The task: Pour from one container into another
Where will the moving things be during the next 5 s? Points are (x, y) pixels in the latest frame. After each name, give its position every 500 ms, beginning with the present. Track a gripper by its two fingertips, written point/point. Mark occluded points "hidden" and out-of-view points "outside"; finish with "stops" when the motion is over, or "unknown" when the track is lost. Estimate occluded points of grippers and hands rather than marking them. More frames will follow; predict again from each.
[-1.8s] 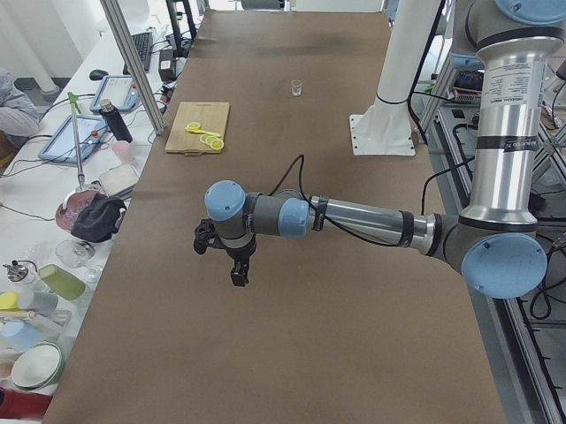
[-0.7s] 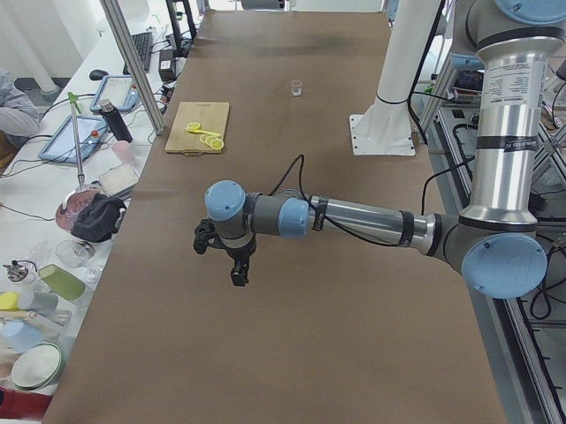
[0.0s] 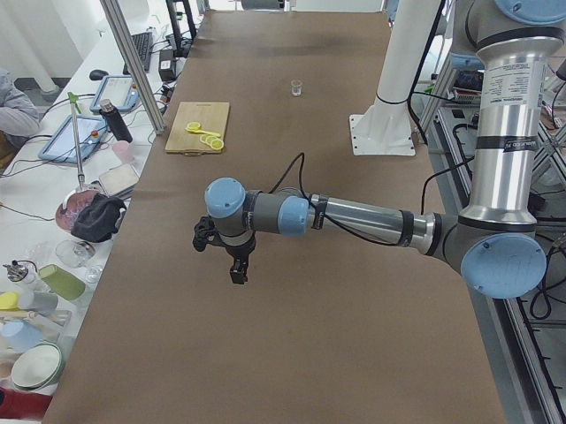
robot's left gripper: (244, 279)/(251, 250) (244, 279)/(251, 250) (244, 279)/(251, 251) (243, 283)/(251, 255) (245, 287)/(252, 258) (248, 289)/(255, 260) (265, 300)/(270, 270) (272, 303)/(276, 273) (276, 301)/(280, 270) (275, 289)/(281, 260) (258, 258)/(275, 234)
robot's right gripper: (283, 9)/(285, 2) (284, 9)/(285, 2) (284, 9)/(285, 2) (284, 10)/(285, 2) (283, 9)/(285, 2) (283, 9)/(284, 2) (282, 11)/(283, 3) (276, 16)/(274, 9) (269, 22)/(265, 17) (271, 35)/(263, 31) (275, 46)/(266, 42)

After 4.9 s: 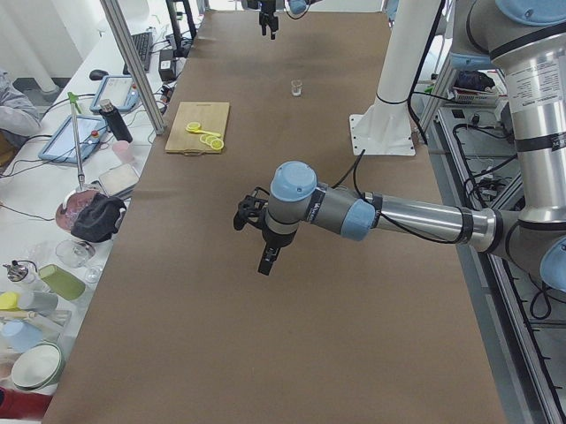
robot's left gripper: (262, 266)/(276, 240) (257, 243)/(279, 225) (259, 221)/(283, 214) (266, 219)/(288, 213) (268, 221)/(289, 211) (272, 215)/(291, 204) (282, 216)/(299, 202) (289, 220)/(304, 204) (291, 223)/(303, 204) stops
robot's right gripper: (274, 43)/(266, 40) (280, 50)/(269, 48) (287, 54)/(273, 52) (293, 57)/(277, 57) (298, 59)/(281, 58) (299, 63)/(282, 62) (299, 64)/(283, 64) (304, 68)/(287, 68) (304, 75)/(287, 74) (304, 81)/(287, 80) (305, 87)/(289, 86)

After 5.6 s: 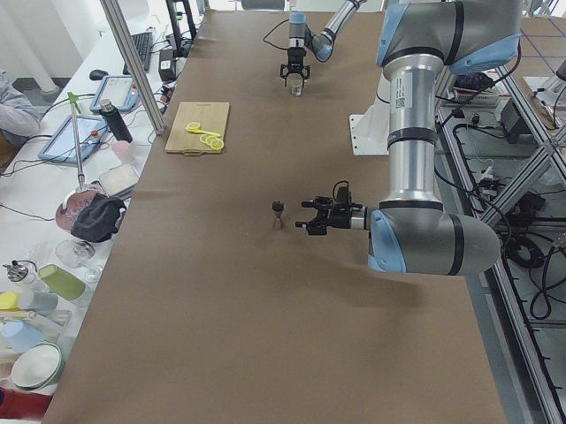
small clear glass cup: (296, 87) (296, 87) (296, 87) (296, 87) (292, 83) (282, 70) (274, 58) (270, 53) (268, 44) (265, 30) (264, 19)
steel jigger: (278, 215) (278, 215) (278, 215) (278, 215) (278, 215) (278, 215) (277, 214) (277, 212) (277, 196) (279, 166) (278, 137)
robot's left gripper: (295, 223)/(301, 205) (297, 224)/(300, 204) (297, 229)/(300, 209) (292, 228)/(295, 208) (284, 227)/(287, 208) (277, 226)/(279, 207) (272, 225)/(273, 210) (270, 219)/(270, 214) (270, 207)/(270, 203) (271, 172)/(272, 169) (271, 137)/(273, 134)
robot's right gripper: (303, 90)/(287, 89) (303, 91)/(289, 91) (302, 92)/(290, 92) (302, 93)/(291, 92) (298, 91)/(289, 91) (288, 77)/(279, 76) (277, 61)/(267, 59) (274, 58)/(265, 56) (270, 53)/(260, 51) (262, 37)/(253, 34) (272, 24)/(261, 22)

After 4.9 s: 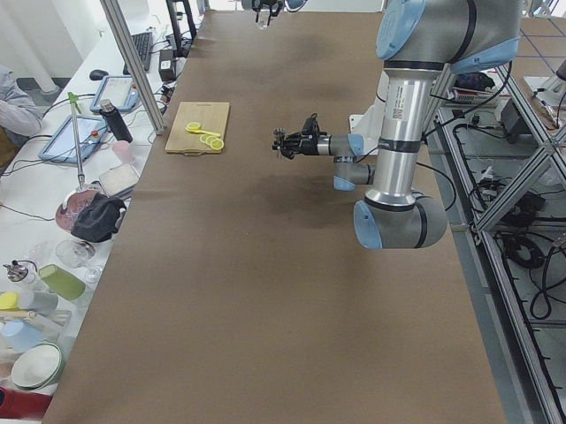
small clear glass cup: (263, 20) (269, 13) (273, 9) (273, 11) (273, 12) (261, 13) (250, 15) (247, 22) (244, 28) stops
steel jigger: (279, 143) (275, 121) (270, 102) (261, 86) (253, 73) (254, 74) stops
robot's left gripper: (272, 145)/(274, 142) (266, 115)/(269, 112) (261, 98)/(264, 96) (247, 85)/(250, 84) (247, 76)/(250, 75) stops
robot's right gripper: (269, 27)/(259, 25) (277, 18)/(267, 15) (279, 18)/(269, 16) (279, 18)/(269, 17) (280, 20)/(269, 19) (269, 22)/(258, 21) (255, 23)/(244, 21) (250, 32)/(239, 31) (251, 37)/(239, 36) (250, 38)/(239, 39) (247, 40)/(235, 41)

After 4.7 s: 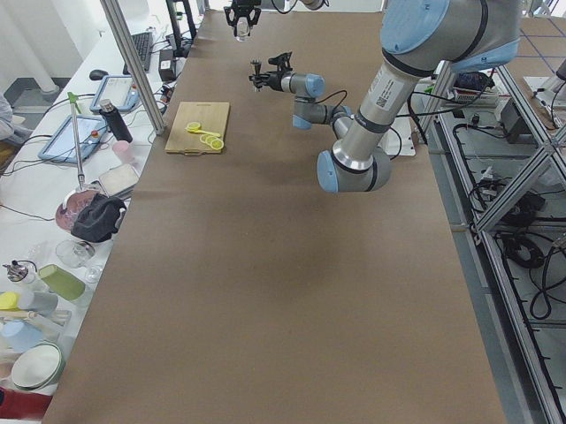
small clear glass cup: (241, 31) (242, 31) (243, 31) (247, 34) (251, 37) (253, 40) stops
robot's right gripper: (248, 40)/(236, 41) (248, 39)/(236, 40) (250, 39)/(239, 40) (255, 41)/(244, 43) (260, 44)/(249, 47) stops

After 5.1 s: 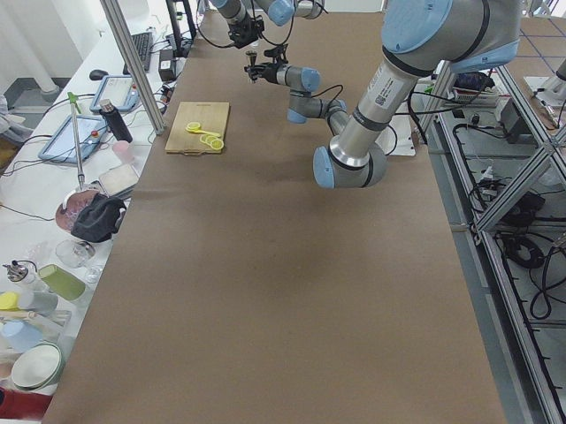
small clear glass cup: (254, 42) (252, 35) (250, 28) (248, 21) (254, 25) (258, 32) (258, 42) (258, 52) (259, 62) (264, 71) (263, 74)
steel jigger: (252, 67) (251, 73) (249, 79) (248, 84) (244, 115) (244, 145) (255, 170) (265, 195) (274, 217) (275, 230) (269, 244)
robot's left gripper: (246, 70)/(249, 68) (246, 70)/(249, 68) (246, 71)/(249, 70) (243, 85)/(246, 83) (231, 107)/(235, 106) (236, 148)/(240, 146) (246, 183)/(250, 180) (257, 207)/(260, 202) (269, 219)/(271, 215) (268, 234)/(270, 229) (261, 251)/(262, 246)
robot's right gripper: (260, 41)/(250, 46) (255, 40)/(245, 45) (251, 32)/(240, 36) (253, 29)/(242, 30) (260, 32)/(250, 33) (264, 39)/(254, 39) (263, 46)/(253, 45) (259, 56)/(249, 55) (265, 70)/(256, 70) (271, 77)/(261, 77) (268, 80)/(259, 80)

